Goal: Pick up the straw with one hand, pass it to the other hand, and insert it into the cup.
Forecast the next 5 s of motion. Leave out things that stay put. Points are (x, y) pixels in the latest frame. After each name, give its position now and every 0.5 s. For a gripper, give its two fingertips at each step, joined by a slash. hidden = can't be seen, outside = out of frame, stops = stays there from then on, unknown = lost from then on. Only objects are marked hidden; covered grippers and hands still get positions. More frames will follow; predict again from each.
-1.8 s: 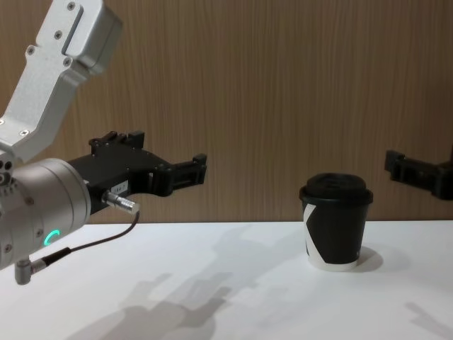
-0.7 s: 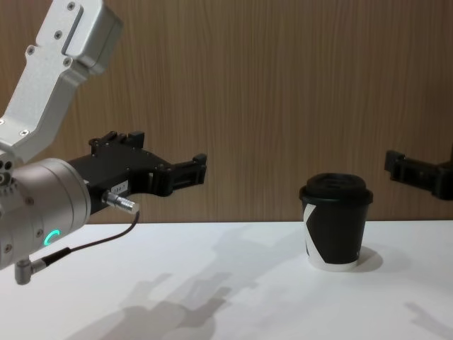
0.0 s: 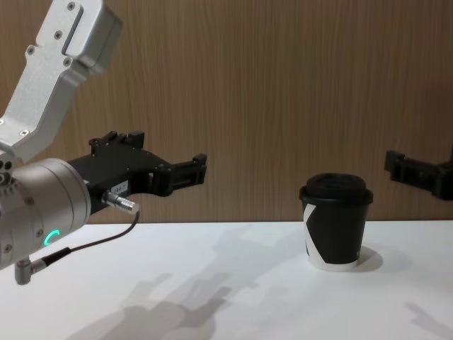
right gripper: (391, 160)/(452, 152) (391, 160)/(452, 152) (391, 160)/(452, 152) (394, 170)/(452, 164) (414, 187)/(452, 183) (439, 205)/(452, 204) outside outside outside outside outside

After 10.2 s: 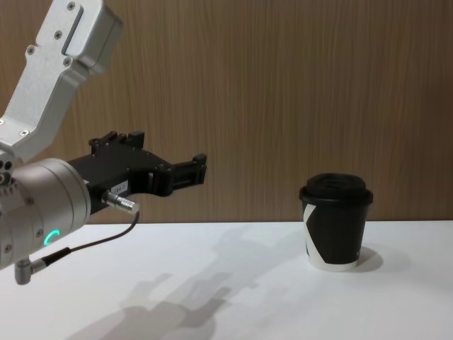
white straw: hidden (449, 174) (438, 110) (426, 57) (425, 36) (431, 32) (435, 30) stops
left gripper: (139, 139)/(201, 163) (139, 139)/(201, 163) (139, 139)/(201, 163) (139, 139)/(201, 163) (139, 139)/(201, 163) (139, 139)/(201, 163) (144, 133)/(206, 156) (170, 107)/(232, 122) (196, 80)/(258, 89) outside outside
right gripper: outside outside outside outside outside outside (428, 11)/(436, 5) (430, 7)/(438, 4) (431, 4)/(440, 2) stops

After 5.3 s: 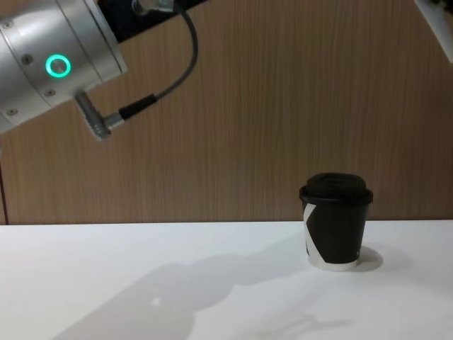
white straw: (435, 27) (435, 27) (435, 27) (435, 27) (435, 27) (435, 27) (435, 27) (435, 27) (431, 29) (408, 37) (355, 48)

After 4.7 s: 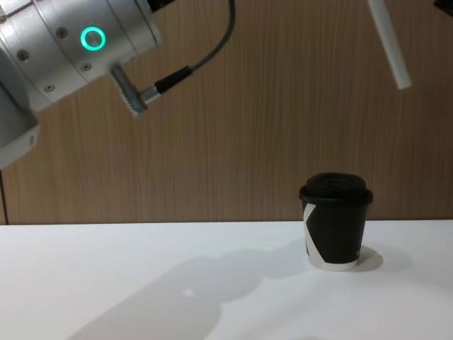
white straw: (389, 42) (332, 51) (279, 48) (261, 47) (272, 50) (281, 54) (294, 60) (306, 72) (314, 84) (316, 89) (319, 92)
left gripper: outside outside outside (258, 0)/(266, 0) (269, 3)/(277, 4) (276, 9)/(285, 10) (290, 23)/(299, 24) (302, 40)/(311, 41) (311, 57)/(320, 57) (314, 65)/(323, 66) (316, 72)/(326, 72)

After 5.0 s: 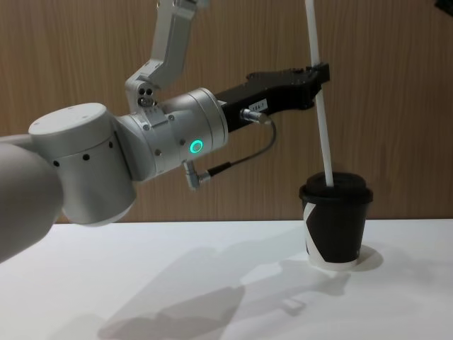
white straw: (319, 92) (315, 112) (311, 153) stops
left gripper: (316, 72)/(326, 72) (313, 88)/(321, 89) (306, 93)/(330, 96) (296, 93)/(340, 99) (293, 94)/(345, 102) (294, 96)/(347, 105) (295, 97)/(349, 108) (286, 105)/(340, 118) (276, 114)/(331, 128) (279, 114)/(334, 128) (287, 113)/(344, 125)
right gripper: (438, 3)/(450, 1) (438, 3)/(450, 1) (438, 3)/(450, 1) (438, 3)/(450, 1) (426, 3)/(443, 1) (405, 3)/(432, 1) (384, 3)/(421, 1) (397, 2)/(432, 1) (411, 0)/(442, 1) (364, 1)/(407, 0) (350, 6)/(393, 0)

